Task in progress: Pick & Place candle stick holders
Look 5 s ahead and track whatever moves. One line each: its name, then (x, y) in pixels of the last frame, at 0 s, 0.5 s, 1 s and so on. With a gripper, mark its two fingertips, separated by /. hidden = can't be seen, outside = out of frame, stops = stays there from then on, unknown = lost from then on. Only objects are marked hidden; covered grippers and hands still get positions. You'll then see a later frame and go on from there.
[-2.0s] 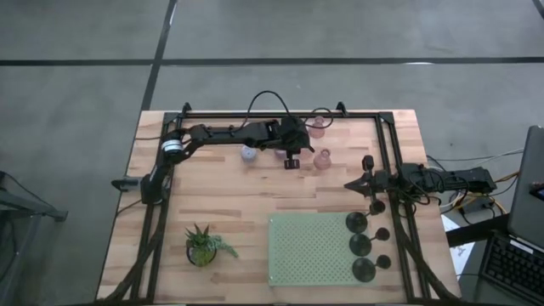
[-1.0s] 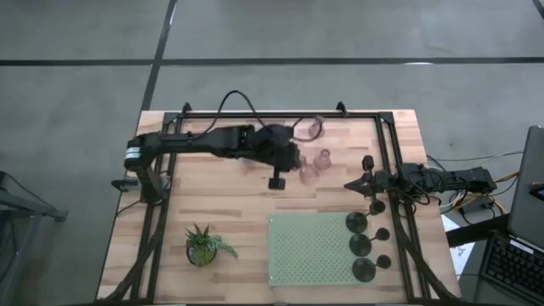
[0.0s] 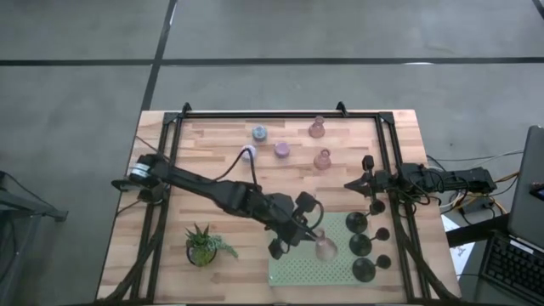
pink glass candlestick holder: (326, 247) (318, 253) (303, 226) (303, 234) (302, 234) (301, 234) (301, 235) (302, 235) (306, 237) (313, 239) (315, 239)
robot's left gripper: (317, 239)/(316, 240) (311, 246)/(310, 247) (301, 227)/(300, 228) (300, 232)/(299, 234) (304, 232)/(300, 236) (304, 220)/(299, 228) (289, 217)/(286, 226) (294, 226)/(292, 234) (301, 233)/(299, 241) (307, 237)/(305, 245) (312, 228)/(310, 236)

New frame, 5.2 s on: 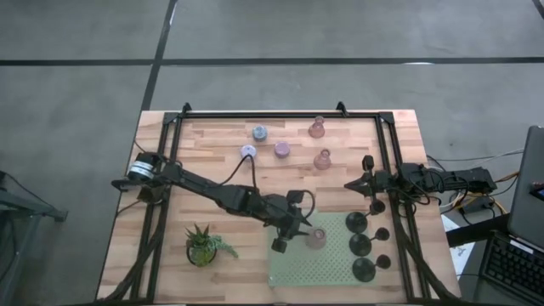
pink glass candlestick holder: (315, 239) (322, 243) (329, 248) (334, 252) (334, 253) (334, 253) (335, 253) (337, 255) (339, 258) stops
robot's left gripper: (313, 226)/(310, 234) (317, 233)/(314, 240) (325, 241)/(322, 249) (329, 245)/(325, 252) (333, 246)/(329, 254) (333, 247)/(329, 255) (333, 248)/(330, 256) (335, 246)/(332, 254) (337, 254)/(333, 261) (337, 257)/(333, 265) (337, 259)/(333, 266)

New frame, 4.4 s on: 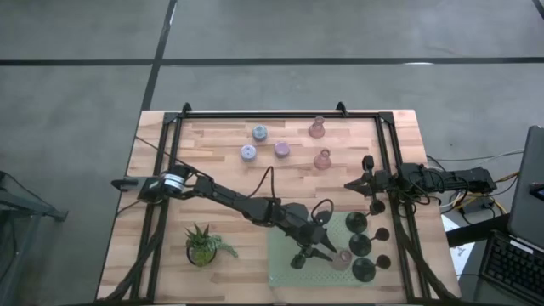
robot's left gripper: (337, 256)/(333, 263) (335, 263)/(331, 270) (341, 244)/(338, 252) (340, 251)/(337, 259) (341, 252)/(338, 260) (341, 253)/(338, 261) (342, 253)/(339, 261) (359, 232)/(356, 241) (365, 226)/(362, 235) (344, 237)/(341, 244) (340, 241)/(338, 249)

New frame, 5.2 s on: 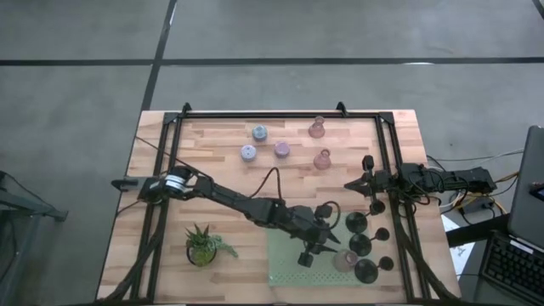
robot's left gripper: (341, 246)/(338, 253) (343, 251)/(340, 258) (342, 248)/(339, 256) (328, 228)/(325, 236) (277, 162)/(279, 169) (282, 140)/(283, 147) (313, 145)/(313, 158) (328, 153)/(327, 166) (325, 151)/(326, 164) stops

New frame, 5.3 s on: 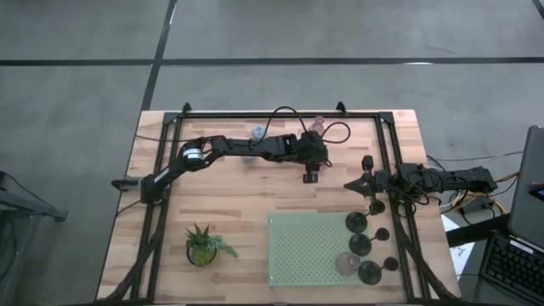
pink glass candlestick holder: (320, 161) (318, 166) (318, 173) (322, 187) (327, 213) (332, 239) stops
robot's left gripper: (322, 158)/(322, 164) (320, 165)/(320, 166) (319, 166)/(318, 167) (322, 181)/(322, 181) (324, 214)/(323, 215) (331, 234)/(330, 235) (331, 233)/(330, 234) (331, 233)/(329, 235) (331, 233)/(329, 236) (334, 231)/(330, 236) (332, 221)/(329, 227)

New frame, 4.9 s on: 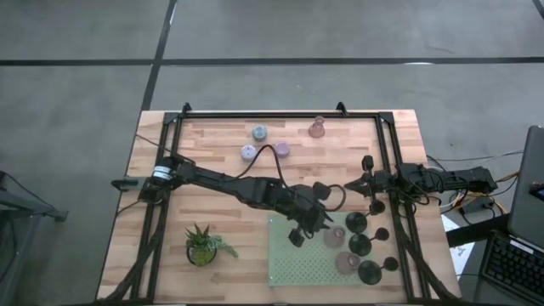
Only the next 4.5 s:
robot's left gripper: (333, 221)/(330, 227) (327, 222)/(324, 227) (329, 226)/(327, 231) (333, 229)/(331, 235) (336, 232)/(333, 238) (336, 235)/(334, 241) (335, 235)/(333, 240) (325, 223)/(323, 229) (313, 163)/(313, 168) (303, 123)/(304, 128)

